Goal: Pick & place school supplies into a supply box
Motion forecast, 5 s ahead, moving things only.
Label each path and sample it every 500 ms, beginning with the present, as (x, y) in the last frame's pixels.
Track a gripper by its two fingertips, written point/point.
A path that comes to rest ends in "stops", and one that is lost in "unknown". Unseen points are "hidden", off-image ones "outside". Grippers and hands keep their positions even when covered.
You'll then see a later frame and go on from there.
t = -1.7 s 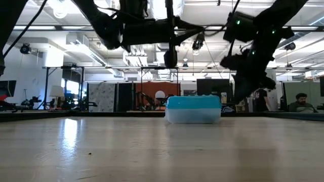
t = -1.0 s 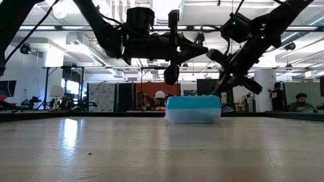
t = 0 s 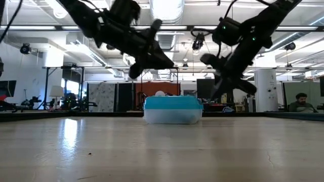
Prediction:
plastic box with teal lid: (173, 110) (168, 110) (165, 110) (165, 110) (166, 109) (166, 109) (162, 110) stops
robot's left gripper: (172, 65)/(172, 65) (173, 100)/(173, 100) (170, 99)/(170, 99) (170, 99)/(170, 99) (174, 97)/(174, 97) (170, 97)/(170, 97) (153, 92)/(153, 92) (150, 99)/(150, 99) (151, 99)/(151, 99) (151, 108)/(151, 108) (157, 98)/(157, 98)
robot's right gripper: (210, 98)/(210, 98) (206, 110)/(206, 110) (190, 108)/(190, 108) (191, 107)/(191, 107) (187, 114)/(187, 114) (194, 112)/(194, 112) (192, 107)/(192, 107) (187, 103)/(187, 103) (184, 109)/(184, 109) (177, 112)/(177, 112) (191, 109)/(191, 109)

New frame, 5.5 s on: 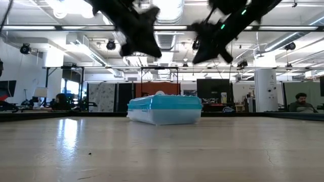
robot's left gripper: (161, 59)/(161, 59) (112, 43)/(112, 43) (85, 77)/(85, 77) (84, 44)/(84, 44) (83, 44)/(83, 44) (84, 45)/(84, 45) (84, 45)/(84, 45) stops
robot's right gripper: (193, 66)/(193, 66) (230, 52)/(230, 52) (257, 46)/(257, 46) (265, 22)/(265, 22) (248, 52)/(248, 52) (249, 44)/(249, 44) (248, 49)/(248, 49) (248, 54)/(248, 54) stops

